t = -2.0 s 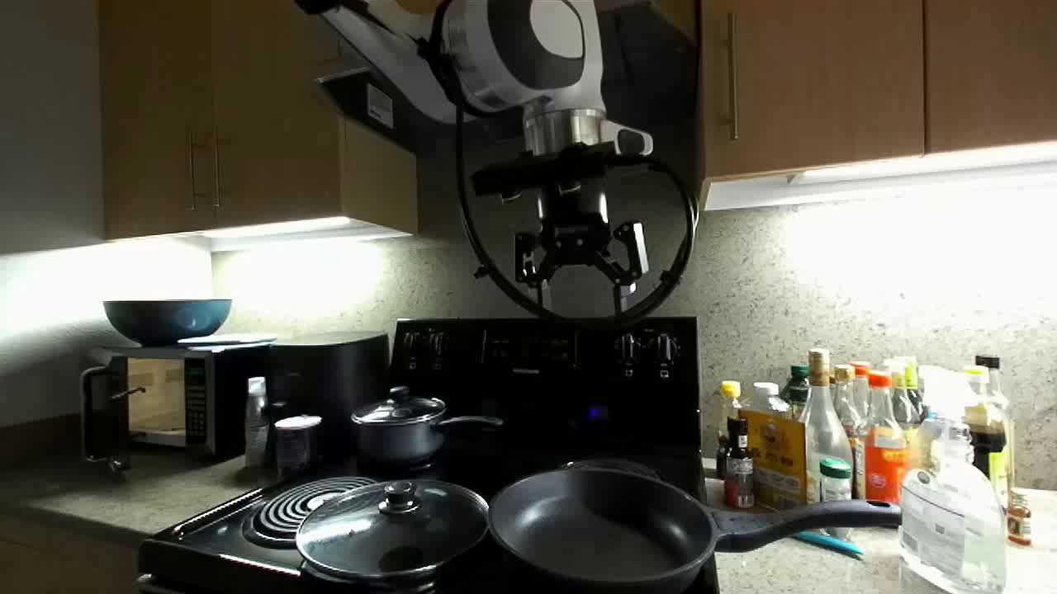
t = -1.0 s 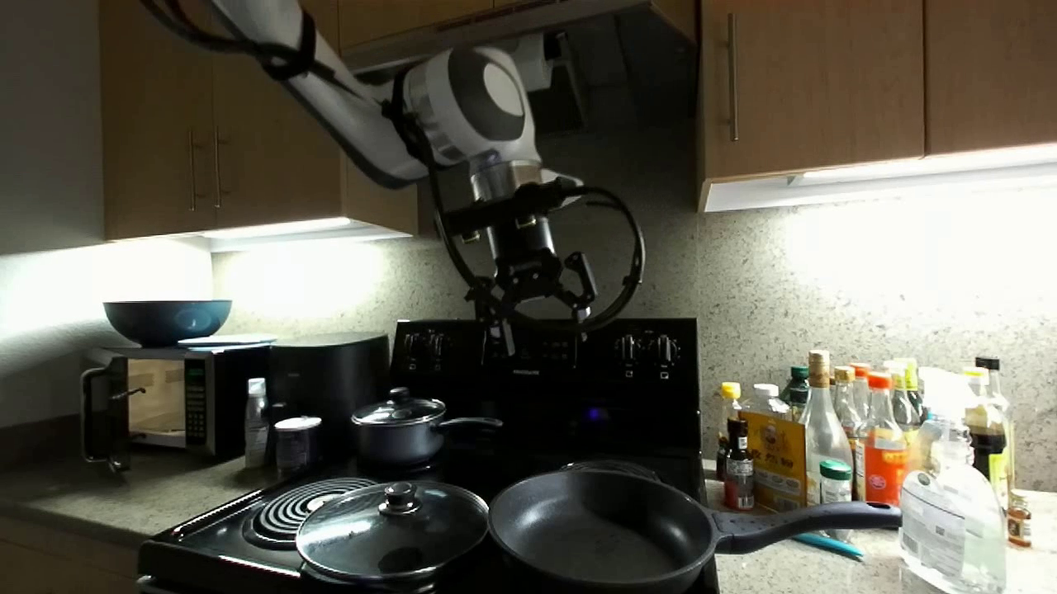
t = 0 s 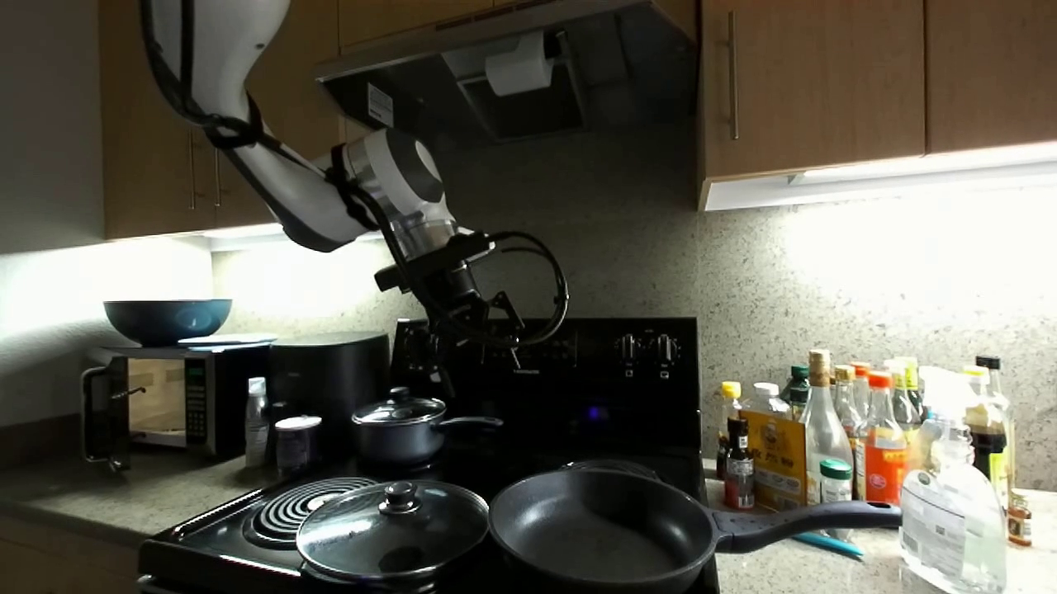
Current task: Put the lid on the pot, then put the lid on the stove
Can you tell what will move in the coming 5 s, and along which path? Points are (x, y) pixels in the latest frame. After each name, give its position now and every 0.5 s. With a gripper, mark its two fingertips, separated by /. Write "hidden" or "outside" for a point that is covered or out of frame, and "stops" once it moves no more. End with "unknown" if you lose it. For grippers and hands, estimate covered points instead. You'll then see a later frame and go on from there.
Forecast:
black robot gripper: (453, 394)/(519, 368) (416, 424)/(487, 414) (416, 434)/(486, 424) (367, 453)/(437, 448) (352, 470)/(424, 465) (354, 480)/(426, 475) (357, 489)/(427, 484) (360, 498)/(427, 493) (368, 503)/(424, 499) (378, 504)/(421, 501) (377, 498)/(413, 494)

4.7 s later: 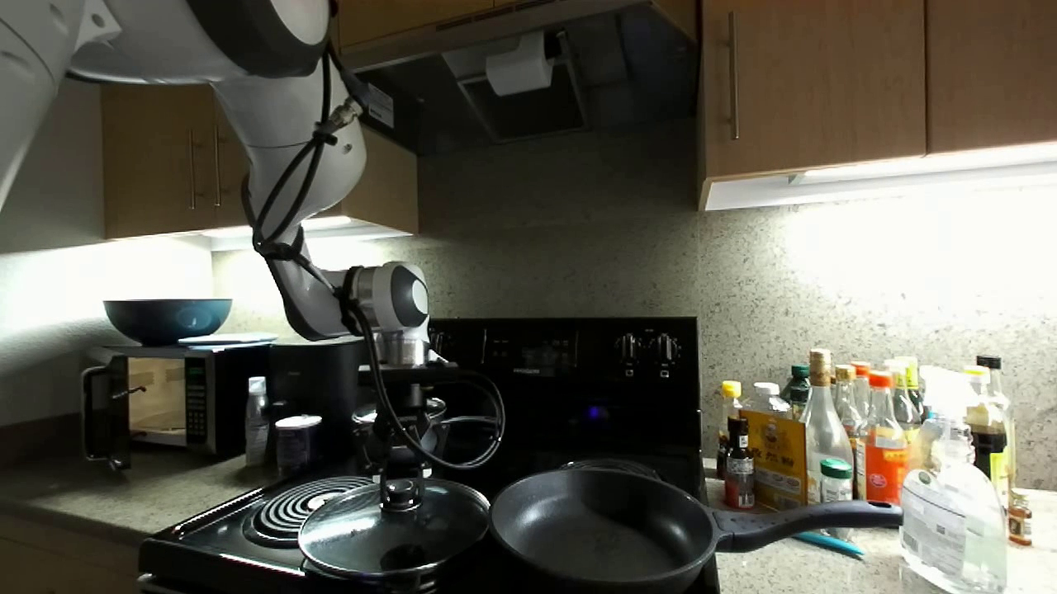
large glass lid: (395, 528) (382, 517) (370, 506) (365, 487) (386, 445) (397, 429) (439, 438) (473, 461) (480, 467) (528, 459) (560, 464)
black robot gripper: (383, 503)/(420, 500) (371, 494)/(407, 489) (358, 484)/(394, 479) (352, 467)/(387, 460) (365, 427)/(400, 416) (373, 410)/(410, 399) (416, 415)/(448, 408) (453, 437)/(479, 429) (462, 444)/(486, 436) (511, 434)/(535, 427) (544, 437)/(566, 430)

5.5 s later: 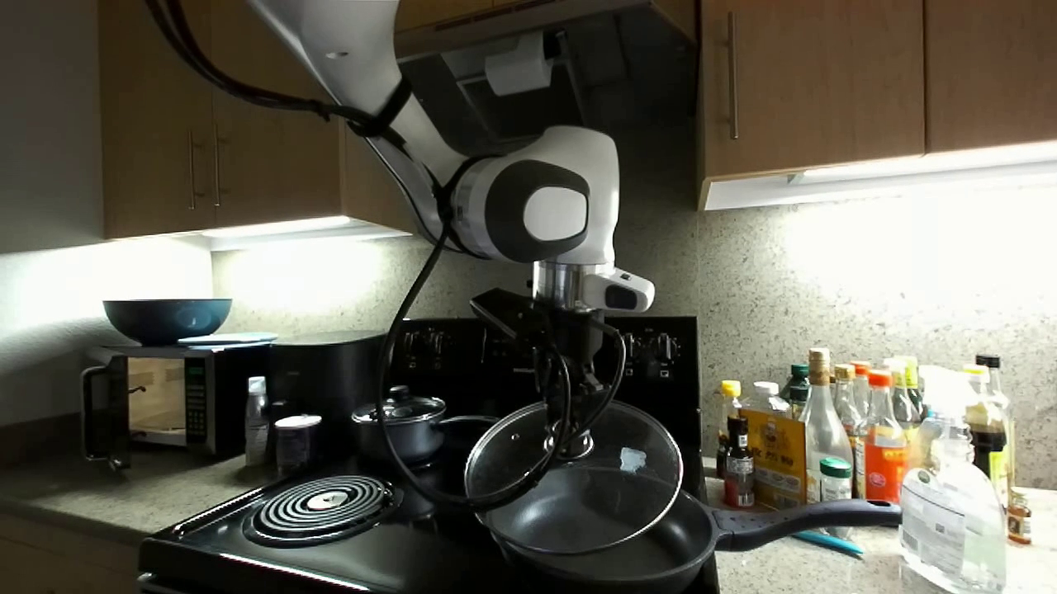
large glass lid: (573, 477) (603, 485) (611, 497) (597, 520) (589, 502) (582, 481) (578, 467) (583, 475) (588, 484) (591, 506) (590, 515)
black robot gripper: (558, 447)/(580, 441) (588, 455)/(608, 448) (598, 464)/(618, 457) (584, 490)/(604, 482) (575, 473)/(594, 464) (566, 452)/(585, 444) (561, 439)/(580, 431) (567, 447)/(585, 439) (572, 455)/(591, 447) (576, 477)/(595, 469) (575, 485)/(593, 477)

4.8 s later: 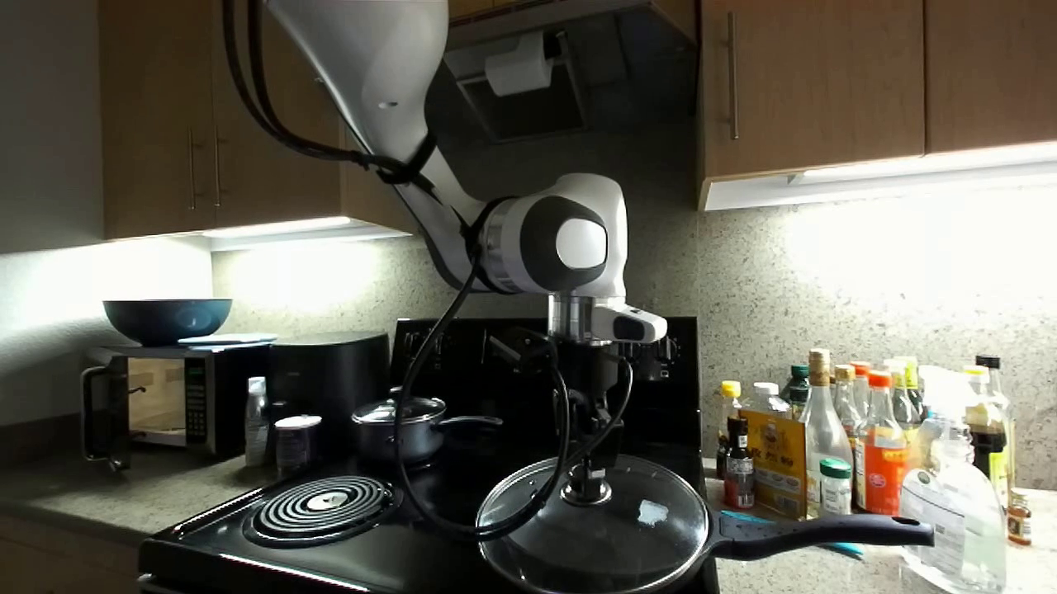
large glass lid: (593, 525) (585, 499) (576, 474) (573, 464) (572, 466) (571, 476) (567, 504) (570, 491) (574, 470) (576, 482) (590, 486)
black robot gripper: (578, 495)/(596, 487) (569, 470)/(587, 462) (560, 445)/(578, 437) (557, 436)/(575, 428) (558, 438)/(575, 430) (557, 447)/(574, 438) (555, 472)/(571, 464) (557, 460)/(574, 452) (561, 441)/(577, 433) (563, 454)/(579, 445) (577, 456)/(593, 448)

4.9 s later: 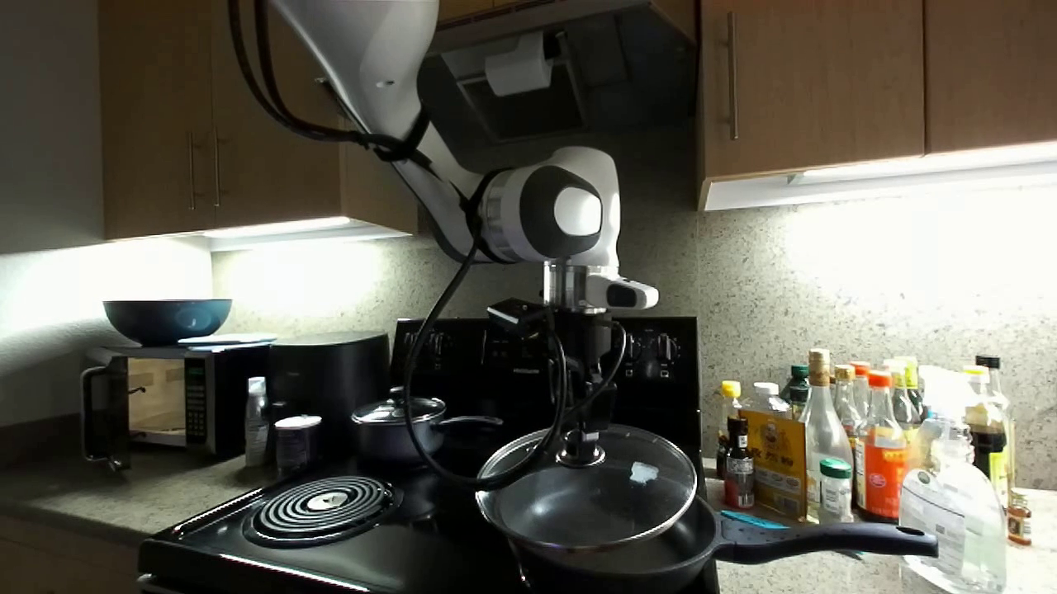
large glass lid: (586, 487) (599, 485) (596, 504) (596, 510) (596, 507) (587, 476) (603, 445) (621, 431) (629, 445) (617, 466) (604, 487)
black robot gripper: (573, 457)/(590, 449) (586, 455)/(603, 447) (583, 473)/(600, 465) (583, 478)/(599, 470) (581, 477)/(598, 469) (574, 450)/(590, 442) (586, 418)/(603, 410) (607, 407)/(623, 398) (615, 420)/(629, 412) (603, 440)/(618, 432) (592, 459)/(607, 451)

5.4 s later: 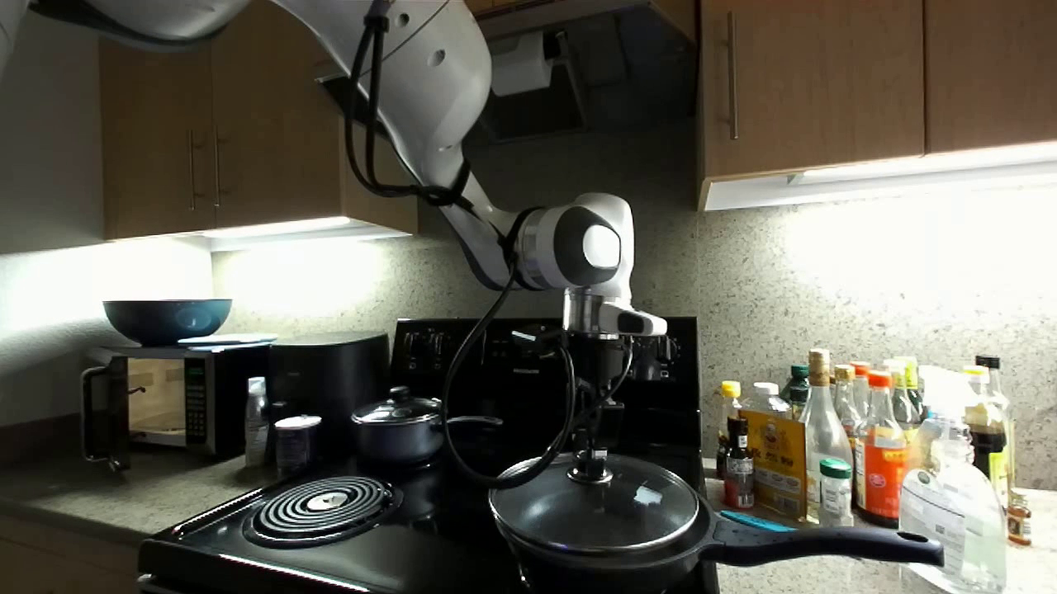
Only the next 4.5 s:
black robot gripper: (583, 475)/(598, 467) (588, 478)/(603, 469) (591, 479)/(607, 471) (594, 480)/(611, 471) (597, 481)/(615, 472) (586, 463)/(624, 451) (571, 441)/(633, 426) (571, 441)/(633, 426) (576, 449)/(636, 434) (580, 459)/(639, 444)

